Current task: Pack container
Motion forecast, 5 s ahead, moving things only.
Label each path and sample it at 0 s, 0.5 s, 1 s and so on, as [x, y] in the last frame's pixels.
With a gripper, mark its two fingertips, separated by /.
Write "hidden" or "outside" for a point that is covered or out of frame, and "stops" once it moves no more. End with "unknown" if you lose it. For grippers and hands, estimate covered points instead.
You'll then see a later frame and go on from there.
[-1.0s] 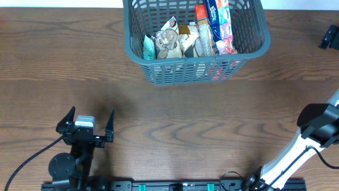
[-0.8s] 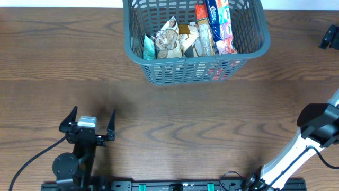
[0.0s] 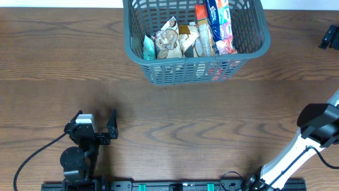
robot's right gripper: [326, 45]/outside [326, 45]/outside [326, 45]/outside [326, 45]/outside [331, 24]/outside outside [272, 51]/[313, 51] [255, 83]/[291, 82] [250, 95]/[284, 94] [248, 100]/[281, 99] [243, 102]/[275, 100]

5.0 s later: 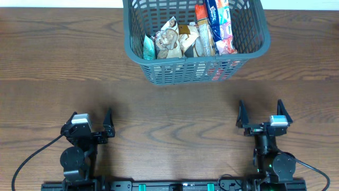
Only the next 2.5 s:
robot's right gripper: [243, 102]/[275, 100] [238, 107]/[267, 106] stops

